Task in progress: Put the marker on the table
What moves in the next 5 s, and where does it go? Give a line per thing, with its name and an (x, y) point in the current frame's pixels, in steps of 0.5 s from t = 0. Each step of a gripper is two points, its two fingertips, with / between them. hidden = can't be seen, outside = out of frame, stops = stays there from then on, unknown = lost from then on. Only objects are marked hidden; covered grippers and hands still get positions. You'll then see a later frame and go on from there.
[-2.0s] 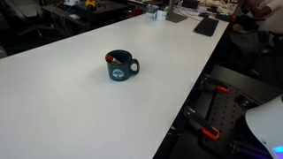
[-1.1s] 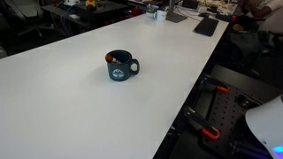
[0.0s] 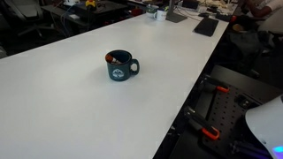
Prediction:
gripper: outside outside outside outside outside outside outside outside (122, 5)/(121, 0) (118, 16)/(116, 13) (117, 15)/(115, 11)

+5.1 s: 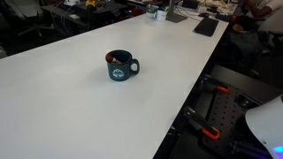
gripper: (117, 15)/(115, 11) (118, 21)/(116, 18) (118, 35)/(116, 33) (119, 36)/(117, 34) (118, 39)/(116, 38) (117, 40)/(115, 38) (116, 47)/(115, 45) (113, 52)/(113, 50) (113, 52)/(113, 49) (115, 54)/(115, 52) (117, 56)/(117, 55)

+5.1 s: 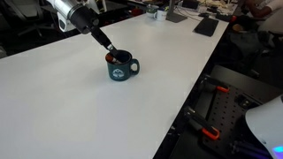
dark green mug: (121, 65) (121, 65) (121, 65) (120, 65) (120, 65) (120, 65) (121, 65) (123, 66) (125, 65) (127, 65) (128, 66)
marker with orange cap: (116, 62) (116, 62) (115, 62) (115, 61) (115, 61) (115, 61) (117, 62) (119, 63) (122, 62) (124, 61) (126, 60)
gripper: (117, 56)/(117, 55) (116, 56)/(116, 54) (115, 55)/(115, 53) (112, 45)/(111, 44) (115, 37)/(115, 36) (115, 38)/(116, 37) (117, 61)/(120, 66) (119, 62)/(122, 68) (119, 63)/(122, 67) (120, 62)/(122, 63) (122, 64)/(122, 64)

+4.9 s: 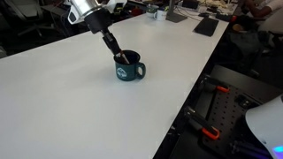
dark green mug: (128, 66) (125, 66) (118, 66) stops
marker with orange cap: (126, 61) (124, 60) (123, 59) (121, 58) (119, 58) stops
gripper: (122, 62)/(122, 62) (121, 63)/(122, 64) (119, 60)/(122, 62) (117, 58)/(121, 61) (111, 52)/(114, 56) (110, 40)/(113, 45) (119, 41)/(122, 45) (122, 43)/(125, 48) (122, 44)/(125, 48) (120, 44)/(122, 49) (120, 45)/(121, 50)

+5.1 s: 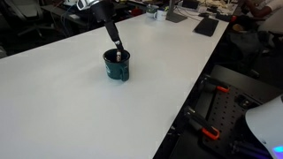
gripper: (120, 45)/(121, 50) (121, 49)/(122, 52) (122, 51)/(123, 54) (118, 46)/(120, 50) (116, 45)/(117, 49) (116, 44)/(116, 49) (119, 47)/(118, 52) (120, 49)/(119, 54) (122, 53)/(122, 54) (122, 52)/(122, 54) (116, 47)/(115, 52)

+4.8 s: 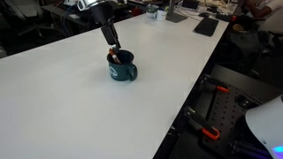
marker with orange cap: (117, 60) (120, 59) (119, 60) (119, 59) (120, 59) (120, 59) (120, 59) (120, 60) (121, 60) (121, 60) (125, 59)
gripper: (119, 49)/(118, 53) (113, 47)/(112, 53) (113, 51)/(113, 54) (114, 50)/(113, 54) (113, 46)/(112, 53) (113, 44)/(114, 51) (112, 44)/(112, 51) (115, 50)/(114, 58) (121, 51)/(118, 58) (123, 53)/(120, 58) (123, 57)/(122, 59)

